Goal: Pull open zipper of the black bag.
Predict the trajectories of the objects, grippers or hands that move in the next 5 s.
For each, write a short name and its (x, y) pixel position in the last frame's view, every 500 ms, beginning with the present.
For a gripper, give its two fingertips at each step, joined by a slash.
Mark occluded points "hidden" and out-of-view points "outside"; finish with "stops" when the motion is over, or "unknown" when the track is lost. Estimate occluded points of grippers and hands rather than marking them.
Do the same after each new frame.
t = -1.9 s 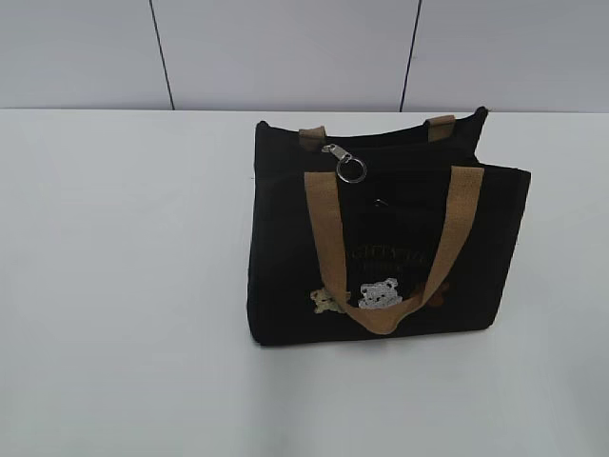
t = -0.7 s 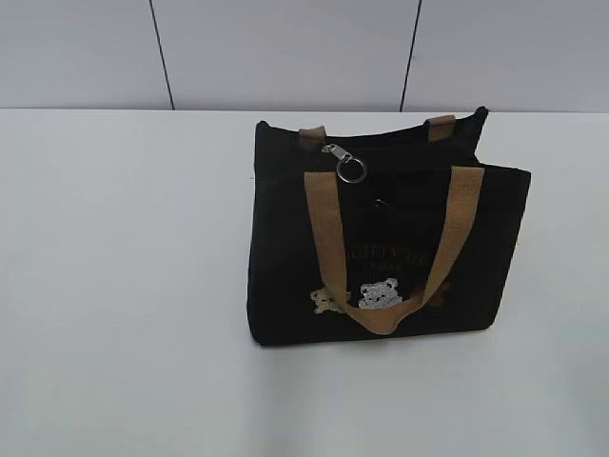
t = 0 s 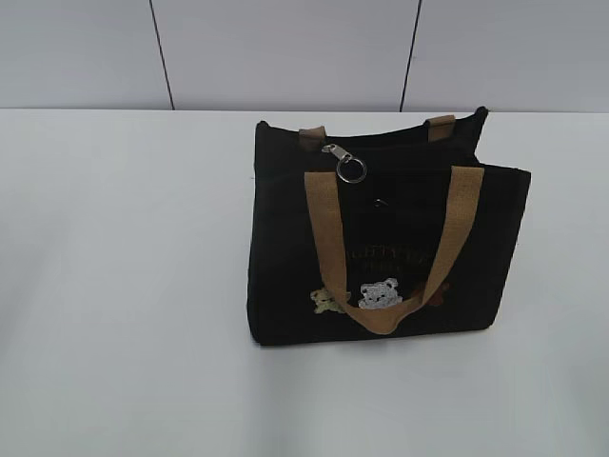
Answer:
robot's left gripper: outside (69, 71)/(113, 86) (220, 128)/(236, 155) (270, 141)/(277, 165) (273, 163)/(274, 167) (273, 159)/(274, 161) stops
robot's right gripper: outside outside outside outside outside outside outside outside (599, 174)/outside (417, 182)/(425, 133) (363, 196)/(365, 147)

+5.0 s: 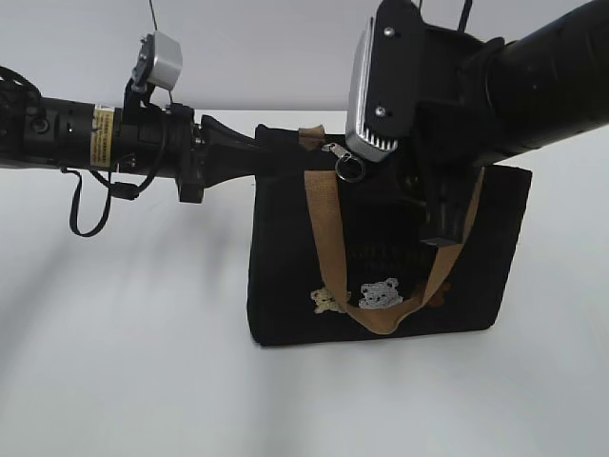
silver zipper pull with ring: (344, 162) (344, 163) (344, 163) hidden hidden hidden hidden hidden (342, 143) (392, 141) (442, 139)
robot's right gripper: (363, 196)/(365, 147) (355, 201)/(357, 155) (354, 198)/(356, 152) (341, 204)/(342, 157) (341, 189)/(341, 169) (341, 184)/(342, 166) (341, 172)/(341, 172) (348, 162)/(348, 162) (343, 149)/(343, 149) (350, 131)/(350, 131) (435, 132)/(435, 132)

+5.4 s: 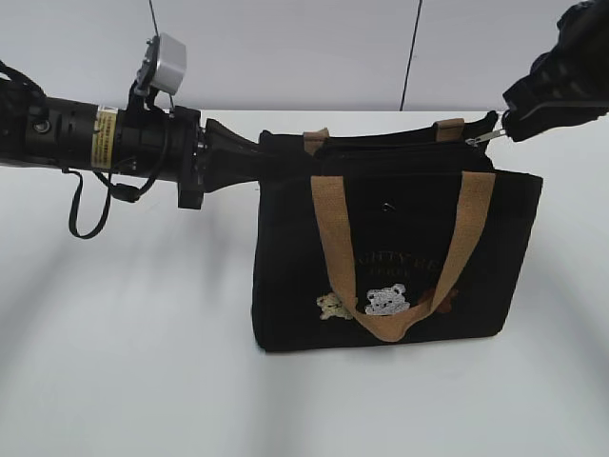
silver zipper pull with ring: (486, 137) (480, 145) (475, 155) stops
robot's left gripper: (277, 164)/(278, 166) (278, 162)/(278, 165) (250, 116)/(259, 135) (19, 3)/(56, 3) (16, 132)/(56, 126) outside outside stops
robot's right gripper: (517, 135)/(517, 135) (507, 138)/(512, 136) (493, 135)/(537, 122) (535, 116)/(582, 102) (554, 146)/(604, 136) outside outside outside stops

